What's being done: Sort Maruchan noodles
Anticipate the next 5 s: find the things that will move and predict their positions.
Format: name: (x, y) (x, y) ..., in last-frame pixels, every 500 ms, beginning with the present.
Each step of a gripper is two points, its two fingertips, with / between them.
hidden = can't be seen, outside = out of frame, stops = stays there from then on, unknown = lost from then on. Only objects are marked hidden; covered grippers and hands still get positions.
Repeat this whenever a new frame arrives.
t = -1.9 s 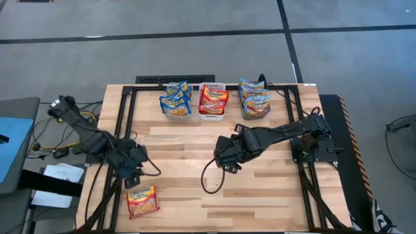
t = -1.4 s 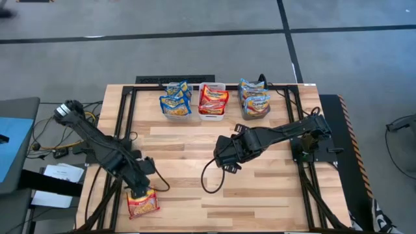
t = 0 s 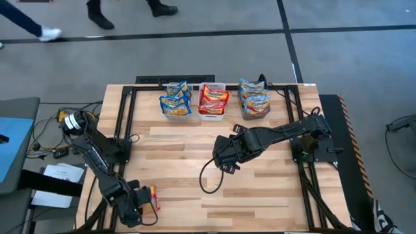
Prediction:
red Maruchan noodle packet: (143, 202) (147, 195) (157, 180) (172, 161) stops
robot's left gripper: (141, 202)/(142, 210) (142, 193)/(142, 200) (152, 178)/(152, 186) (169, 162)/(168, 170) (171, 162)/(171, 169) (172, 161)/(171, 169) (160, 156)/(160, 164) (151, 152)/(152, 161) (148, 148)/(149, 156) (149, 145)/(150, 153) (148, 144)/(151, 152)
robot's right gripper: (226, 151)/(229, 144) (226, 152)/(229, 144) (226, 152)/(228, 144) (226, 151)/(228, 144) (225, 151)/(228, 144) (223, 153)/(226, 146) (218, 154)/(222, 147) (208, 156)/(212, 146) (195, 153)/(197, 142) (181, 151)/(182, 140) (175, 151)/(177, 141)

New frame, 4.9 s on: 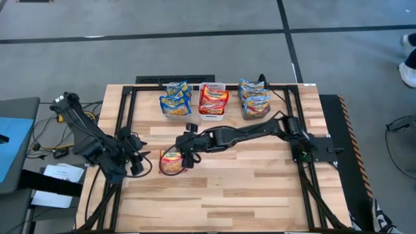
red Maruchan noodle packet: (173, 161) (173, 161) (173, 161) (173, 161) (173, 161) (175, 161) (181, 157) (187, 152) (201, 133) (211, 113) (212, 103)
robot's right gripper: (176, 151)/(178, 140) (175, 155)/(176, 145) (174, 158)/(175, 148) (174, 164)/(175, 154) (177, 167)/(178, 158) (181, 164)/(181, 162) (183, 161)/(183, 161) (186, 156)/(186, 156) (196, 137)/(196, 137) (213, 116)/(213, 116) (213, 104)/(213, 104)

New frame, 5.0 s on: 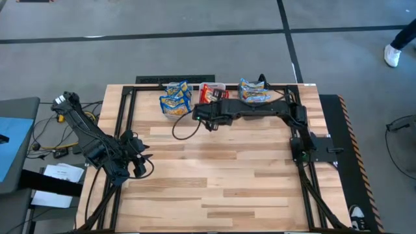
robot's right gripper: (213, 104)/(213, 104) (216, 103)/(216, 102) (215, 108)/(215, 105) (215, 110)/(216, 104) (218, 116)/(219, 111) (218, 116)/(219, 113) (214, 110)/(215, 108) (214, 115)/(216, 112) stops

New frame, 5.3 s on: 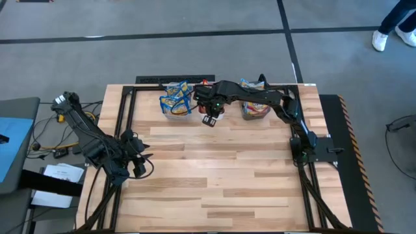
robot's left gripper: (151, 147)/(153, 154) (147, 137)/(149, 144) (154, 149)/(153, 157) (155, 156)/(153, 164) (152, 161)/(149, 169) (152, 164)/(148, 171) (151, 165)/(147, 172) (153, 165)/(149, 173) (153, 164)/(150, 171) (154, 163)/(151, 170) (156, 155)/(154, 163)
robot's right gripper: (212, 115)/(213, 112) (212, 113)/(212, 109) (222, 121)/(222, 117) (232, 130)/(232, 126) (236, 136)/(236, 133) (239, 141)/(239, 138) (244, 143)/(243, 140) (247, 139)/(246, 136) (254, 135)/(254, 132) (258, 132)/(258, 129) (259, 122)/(260, 119)

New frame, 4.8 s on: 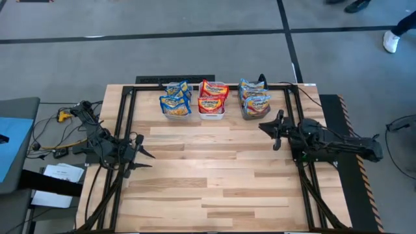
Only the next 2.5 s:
robot's left gripper: (155, 158)/(153, 166) (157, 153)/(155, 160) (159, 141)/(159, 148) (159, 135)/(160, 142) stops

